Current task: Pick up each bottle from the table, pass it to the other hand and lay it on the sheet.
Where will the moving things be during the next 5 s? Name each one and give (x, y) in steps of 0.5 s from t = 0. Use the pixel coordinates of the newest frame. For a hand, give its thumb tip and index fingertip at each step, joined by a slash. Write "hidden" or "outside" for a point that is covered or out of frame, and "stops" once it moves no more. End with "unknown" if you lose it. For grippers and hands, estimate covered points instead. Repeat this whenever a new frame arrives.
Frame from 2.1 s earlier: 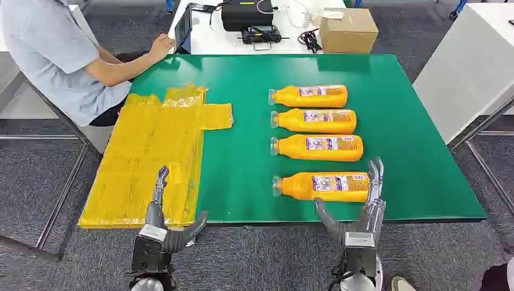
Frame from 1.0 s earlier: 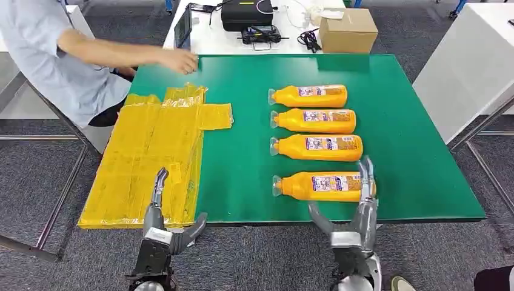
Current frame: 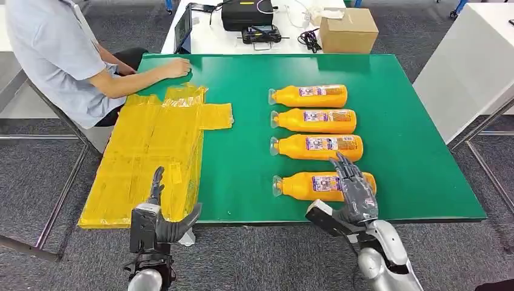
orange juice bottle: (325, 187) (325, 187) (325, 187) (325, 187) (325, 186) (325, 186) (325, 185) (326, 183) (326, 181) (319, 181) (306, 182)
left robot hand: (199, 203)/(161, 167) (203, 204)/(167, 166) (216, 209)/(181, 162) (216, 209)/(181, 162) (220, 213)/(186, 162) (219, 213)/(185, 162) (216, 213)/(181, 163) (213, 213)/(178, 163) (211, 212)/(176, 164) (205, 209)/(167, 163) (198, 205)/(165, 166)
right robot hand: (317, 204)/(331, 158) (325, 208)/(333, 166) (333, 208)/(339, 166) (334, 204)/(340, 162) (330, 203)/(334, 159) (330, 203)/(332, 161) (333, 203)/(335, 163) (338, 202)/(342, 165) (343, 201)/(349, 168) (338, 206)/(345, 175) (323, 211)/(331, 178)

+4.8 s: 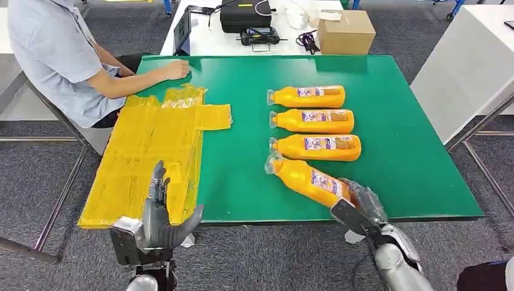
orange juice bottle: (314, 182) (294, 182) (280, 169) (268, 163) (249, 166) (229, 170) (210, 173) (207, 174) (197, 182) (192, 178) (191, 179)
left robot hand: (201, 206)/(161, 162) (194, 204)/(169, 172) (198, 206)/(178, 173) (203, 204)/(181, 166) (208, 202)/(183, 163) (213, 200)/(186, 161) (218, 198)/(189, 158) (216, 196)/(189, 156) (219, 195)/(195, 147) (217, 191)/(192, 143) (214, 191)/(194, 153)
right robot hand: (333, 211)/(341, 179) (308, 212)/(316, 176) (294, 200)/(304, 162) (280, 195)/(295, 159) (263, 198)/(275, 162) (247, 202)/(256, 164) (230, 206)/(237, 166) (226, 207)/(234, 168) (222, 216)/(226, 175) (218, 213)/(222, 174) (217, 214)/(221, 175)

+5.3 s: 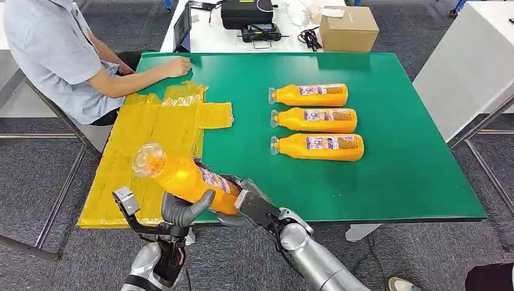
orange juice bottle: (190, 180) (190, 179) (187, 177) (172, 170) (157, 163) (156, 176) (160, 180) (164, 179) (169, 174) stops
left robot hand: (212, 191)/(195, 159) (212, 190)/(193, 159) (211, 186)/(185, 160) (191, 181)/(169, 152) (171, 176)/(153, 145) (163, 187)/(163, 157) (165, 192)/(172, 162) (168, 192)/(177, 161) (173, 190)/(179, 154) stops
right robot hand: (216, 215)/(220, 175) (216, 216)/(221, 174) (218, 221)/(224, 169) (233, 218)/(244, 168) (247, 215)/(263, 168) (242, 211)/(257, 164) (238, 211)/(251, 164) (237, 212)/(250, 166) (237, 212)/(250, 166) (237, 211)/(251, 165) (242, 208)/(257, 162)
human hand on the right: (185, 59)/(191, 63) (185, 59)/(191, 63) (185, 59)/(191, 63) (185, 59)/(191, 63) (185, 59)/(191, 63) (185, 59)/(191, 63) (186, 61)/(193, 65) (186, 62)/(193, 66) (187, 62)/(194, 66) (188, 63)/(194, 67) (192, 66)/(199, 70)

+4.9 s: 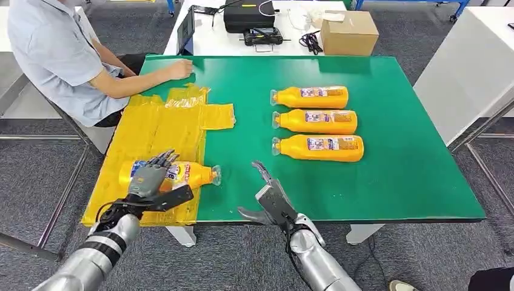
orange juice bottle: (169, 174) (168, 174) (168, 174) (168, 174) (168, 174) (168, 174) (170, 135) (173, 97) (173, 90) stops
orange juice bottle: (318, 147) (318, 147) (318, 147) (320, 152) (328, 175) (330, 172) stops
left robot hand: (172, 191)/(178, 154) (185, 194)/(175, 154) (199, 198)/(172, 153) (210, 201)/(170, 153) (211, 203)/(170, 154) (211, 202)/(169, 154) (211, 203)/(170, 155) (211, 204)/(171, 156) (213, 205)/(174, 156) (216, 205)/(178, 155) (217, 204)/(180, 153)
right robot hand: (239, 209)/(253, 163) (255, 202)/(275, 158) (272, 194)/(296, 153) (293, 186)/(318, 147) (329, 178)/(344, 133) (323, 184)/(328, 144) (328, 187)/(333, 145) (332, 190)/(339, 146) (337, 190)/(343, 149) (341, 188)/(348, 152) (341, 187)/(347, 154)
human hand on the right: (187, 62)/(194, 66) (212, 83)/(220, 88) (236, 104)/(246, 111) (261, 128)/(272, 136) (288, 166)/(296, 173) (288, 149)/(289, 165) (234, 108)/(238, 118) (180, 67)/(188, 71) (176, 58)/(184, 61) (185, 57)/(192, 61) (186, 56)/(193, 60)
human hand on the left: (134, 72)/(137, 76) outside outside outside outside outside outside outside outside (123, 63)/(127, 67) (127, 65)/(131, 69)

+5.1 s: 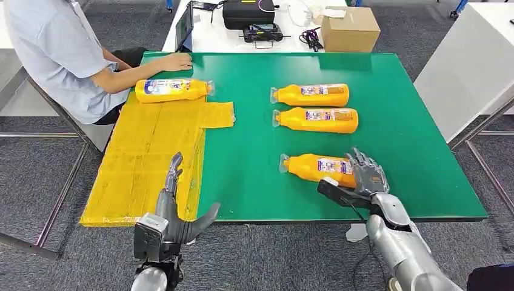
orange juice bottle: (330, 170) (329, 165) (324, 158) (305, 141) (266, 137) (226, 161) (218, 169) (216, 172) (219, 171) stops
left robot hand: (218, 203)/(180, 153) (220, 202)/(182, 152) (209, 193)/(174, 156) (202, 195)/(184, 169) (209, 192)/(187, 162) (221, 184)/(187, 149) (223, 185)/(194, 148) (224, 187)/(200, 143) (222, 185)/(202, 145) (224, 181)/(201, 150) (229, 179)/(201, 151)
right robot hand: (341, 187)/(346, 154) (342, 185)/(345, 155) (338, 186)/(345, 155) (305, 174)/(320, 144) (269, 174)/(285, 140) (239, 190)/(246, 155) (234, 199)/(239, 162) (231, 203)/(236, 166) (231, 204)/(237, 166) (230, 206)/(237, 164) (231, 208)/(238, 160)

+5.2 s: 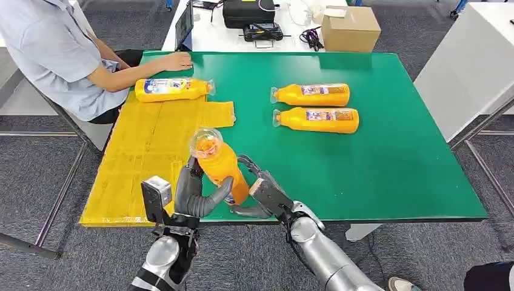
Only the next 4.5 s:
orange juice bottle: (221, 166) (216, 164) (211, 163) (179, 152) (154, 148) (160, 155) (173, 169) (169, 173) stops
left robot hand: (230, 178)/(201, 151) (225, 174)/(195, 149) (221, 172)/(190, 147) (194, 166)/(165, 139) (175, 158)/(154, 126) (178, 160)/(168, 131) (183, 177)/(193, 150) (180, 182)/(193, 153) (183, 182)/(193, 152) (185, 182)/(194, 151)
right robot hand: (231, 209)/(239, 158) (231, 209)/(238, 159) (232, 209)/(240, 159) (237, 205)/(248, 157) (242, 206)/(256, 159) (243, 207)/(257, 161) (240, 207)/(253, 160) (239, 205)/(251, 158) stops

